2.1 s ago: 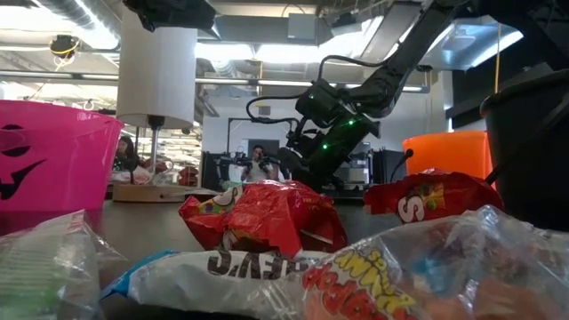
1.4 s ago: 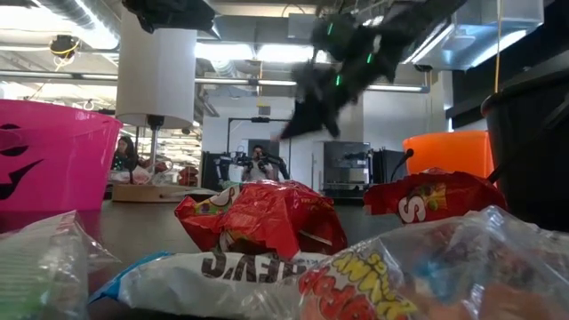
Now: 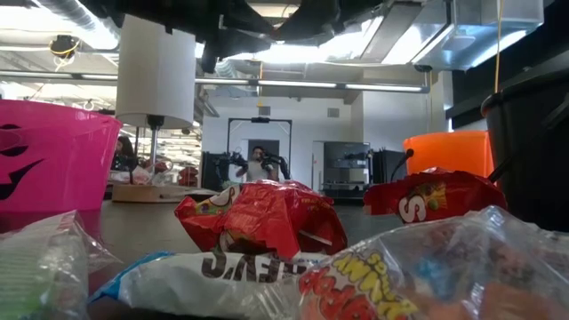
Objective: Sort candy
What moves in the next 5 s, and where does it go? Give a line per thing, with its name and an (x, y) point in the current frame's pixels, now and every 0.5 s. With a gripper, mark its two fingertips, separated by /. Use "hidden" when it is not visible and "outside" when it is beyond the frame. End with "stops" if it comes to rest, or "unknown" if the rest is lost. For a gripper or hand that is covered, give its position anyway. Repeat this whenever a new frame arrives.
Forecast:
small red candy: (269, 41) (254, 46) (240, 51) (200, 64) (90, 100) hidden hidden hidden hidden hidden hidden
left gripper: (267, 48)/(269, 34) (252, 51)/(254, 40) (238, 54)/(240, 47) (197, 65)/(199, 61) (78, 98)/(83, 95) (78, 90)/(84, 83) (149, 33)/(152, 29) outside (182, 19)/(184, 13) stops
right gripper: (275, 40)/(271, 35) (281, 43)/(277, 37) (288, 45)/(282, 38) (294, 47)/(287, 40) (296, 48)/(289, 40) (297, 58)/(291, 51) (298, 99)/(293, 94) (306, 157)/(302, 153) (304, 192)/(300, 189) (312, 201)/(305, 199) (320, 199)/(313, 196)

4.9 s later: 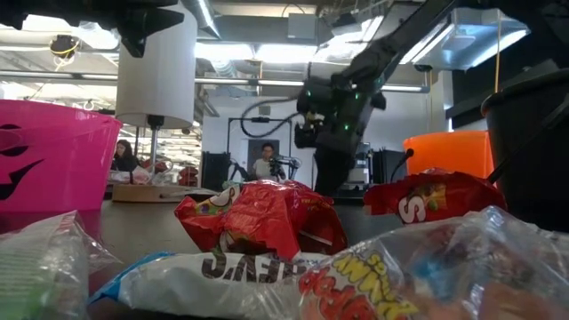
dark wrapped chocolate bar: hidden hidden hidden hidden (333, 156) (410, 37) (496, 29) hidden hidden hidden hidden
left gripper: (182, 20)/(184, 14) (182, 20)/(184, 15) (182, 21)/(184, 16) (182, 21)/(184, 16) (182, 21)/(184, 16) (188, 32)/(183, 13) (192, 33)/(188, 15) (193, 26)/(189, 9) (195, 18)/(189, 1) stops
right gripper: (322, 200)/(315, 197) (314, 196)/(307, 191) (317, 207)/(310, 204) (324, 199)/(318, 196) (332, 156)/(326, 151) (423, 48)/(415, 33) (510, 32)/(506, 20) (525, 27)/(515, 20) (498, 58)/(492, 52) outside outside

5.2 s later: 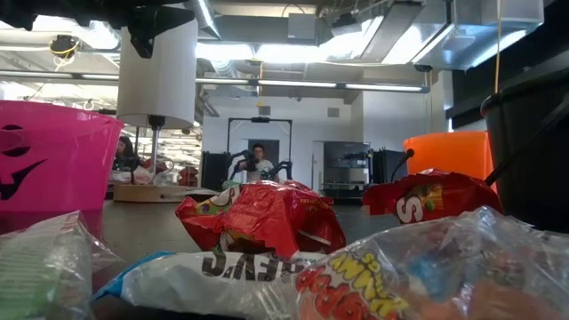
black jack-o'-lantern bucket: (533, 151) (533, 151) (533, 151) (533, 151) (533, 151) (526, 153) (513, 156) stops
left gripper: (195, 16)/(189, 0) (195, 16)/(189, 0) (193, 16)/(188, 0) (192, 13)/(192, 9) (192, 13)/(192, 9) (192, 13)/(192, 9) (193, 11)/(193, 7) (193, 13)/(193, 8) (200, 15)/(200, 10) outside outside
right gripper: outside outside outside outside outside outside (536, 111)/(526, 107) (528, 84)/(517, 78) outside outside (332, 36)/(327, 30)

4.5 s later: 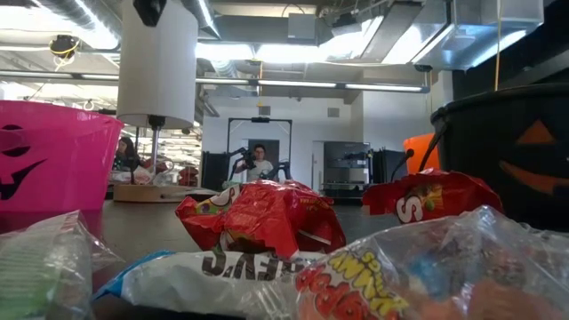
right gripper: outside (332, 36)/(327, 30) (324, 63)/(319, 57) (316, 85)/(312, 79) (311, 81)/(307, 75) (311, 80)/(307, 73) (310, 77)/(305, 70) (309, 76)/(305, 69) (307, 73)/(302, 65) stops

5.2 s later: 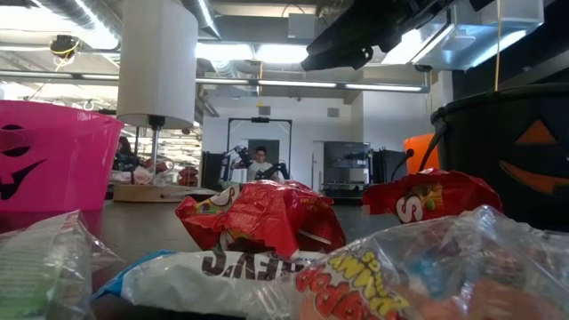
flat red candy packet: hidden hidden hidden (89, 4) (156, 214) stops
left gripper: outside outside outside outside outside outside (214, 118)/(221, 114) (221, 134)/(228, 131) (221, 132)/(229, 128) (203, 116)/(209, 111) (196, 147)/(202, 141)
right gripper: (305, 70)/(300, 63) (305, 70)/(300, 63) (304, 69)/(300, 62) (291, 25)/(288, 22) outside outside (285, 8)/(282, 2) (289, 20)/(285, 12) (289, 21)/(285, 13) (291, 26)/(287, 18) (292, 27)/(288, 19)

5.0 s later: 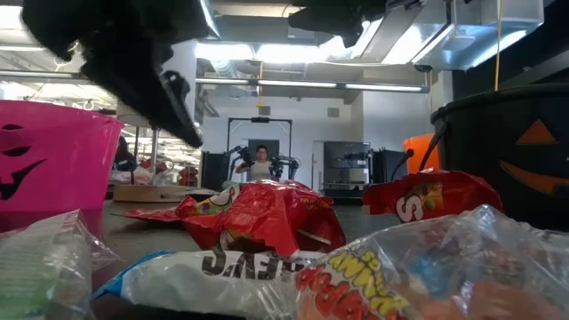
flat red candy packet: (156, 214) (154, 214) (153, 213) (166, 163) (183, 100) hidden hidden hidden hidden hidden hidden
left gripper: (196, 147)/(202, 141) (173, 185)/(182, 174) (150, 223)/(162, 207) (158, 175)/(169, 162) (175, 106)/(182, 98) outside outside outside outside outside outside
right gripper: (292, 27)/(288, 19) (291, 26)/(290, 12) (290, 26)/(292, 6) (290, 23)/(290, 7) (289, 20)/(287, 10) outside outside outside outside outside outside

